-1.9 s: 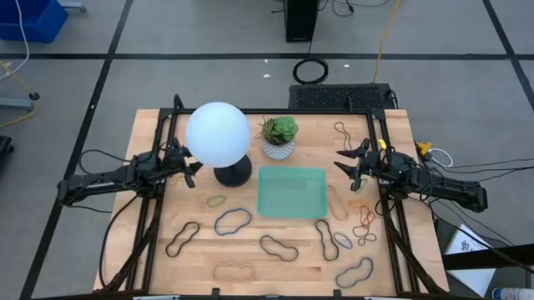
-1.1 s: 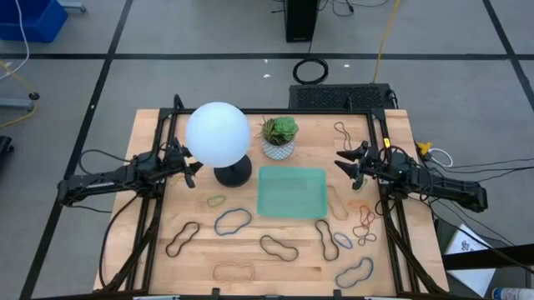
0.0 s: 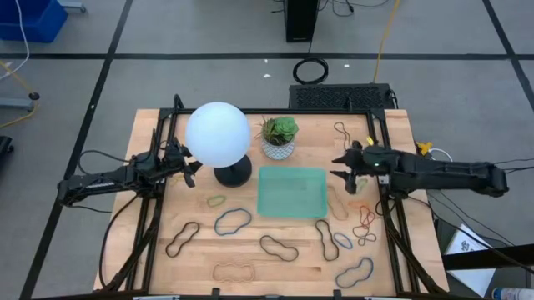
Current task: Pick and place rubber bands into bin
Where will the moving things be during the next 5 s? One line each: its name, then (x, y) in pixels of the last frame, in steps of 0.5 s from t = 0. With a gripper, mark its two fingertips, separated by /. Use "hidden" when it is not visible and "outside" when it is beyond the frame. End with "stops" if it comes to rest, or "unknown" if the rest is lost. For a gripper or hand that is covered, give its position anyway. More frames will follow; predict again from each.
tan rubber band: (336, 203) (336, 203) (336, 202) (336, 201) (335, 200) (325, 182) (315, 165) (303, 158) (288, 189) (283, 193) (286, 193)
robot's right gripper: (330, 172)/(332, 163) (333, 187)/(335, 178) (333, 191)/(336, 183) (335, 188)/(335, 187) (334, 180)/(334, 180) (331, 157)/(331, 157) (330, 133)/(330, 133) (295, 152)/(295, 152) (282, 181)/(282, 181) (283, 190)/(283, 190) (289, 192)/(289, 192)

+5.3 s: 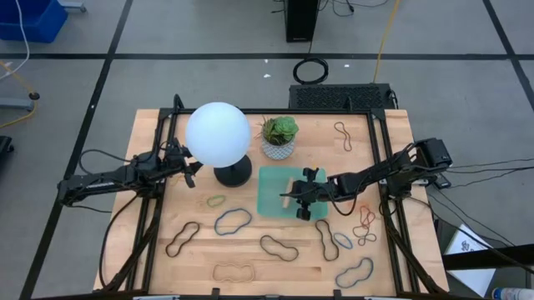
robot's right gripper: (289, 195)/(289, 194) (292, 196)/(293, 190) (316, 204)/(316, 196) (328, 206)/(329, 198) (334, 207)/(335, 200) (330, 224)/(331, 217) (329, 229)/(330, 223) (327, 232)/(328, 227) (324, 237)/(325, 231) stops

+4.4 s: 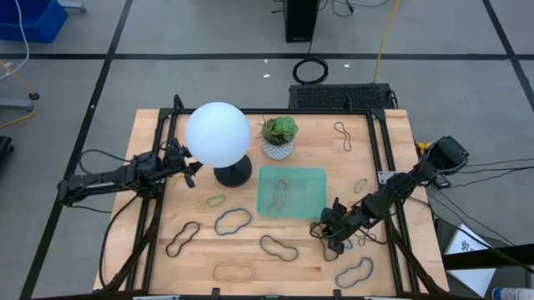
black rubber band: (325, 241) (324, 241) (323, 242) (315, 234) (305, 221) (293, 194) (290, 193) (291, 196) (290, 197) stops
robot's right gripper: (324, 237)/(324, 232) (325, 235)/(326, 233) (326, 233)/(326, 233) (320, 236)/(320, 236) (303, 215)/(303, 215) (291, 185)/(291, 185) (294, 190)/(294, 190) (296, 191)/(296, 190) (295, 193)/(296, 189) (298, 205)/(298, 199) (324, 222)/(323, 216)

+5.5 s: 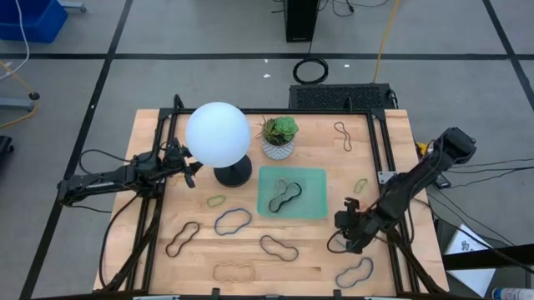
small blue rubber band: (343, 241) (343, 241) (343, 241) (343, 241) (343, 241) (339, 242) (325, 232) (310, 214) (306, 209) (301, 203) (300, 201)
robot's right gripper: (337, 233)/(337, 228) (340, 236)/(341, 230) (341, 236)/(341, 230) (340, 233)/(341, 228) (343, 230)/(343, 225) (341, 230)/(341, 230) (320, 234)/(320, 234) (304, 195)/(304, 195) (299, 189)/(299, 189) (300, 194)/(300, 194) (300, 194)/(300, 194)

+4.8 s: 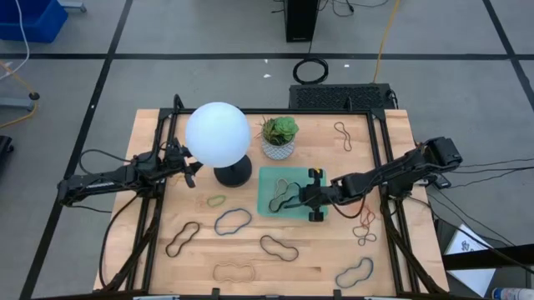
tan rubber band: (278, 196) (278, 196) (278, 196) (287, 196) (289, 196) (290, 196) (291, 196) (285, 193) stops
black rubber band: (285, 197) (285, 197) (285, 197) (293, 198) (296, 198) (297, 198) (298, 198) (293, 194) stops
small blue rubber band: (300, 201) (300, 201) (300, 201) (309, 201) (312, 201) (312, 201) (313, 200) (308, 196) stops
green plastic bin: (292, 193) (292, 193) (292, 193) (301, 193) (304, 193) (304, 193) (305, 193) (300, 189) stops
robot's right gripper: (300, 194)/(300, 194) (300, 194)/(300, 194) (301, 197)/(301, 191) (328, 201)/(329, 195) (337, 206)/(338, 200) (347, 222)/(348, 217) (337, 230)/(338, 225) (332, 222)/(333, 217) (339, 223)/(340, 217) (351, 209)/(353, 203) (354, 209)/(357, 204)

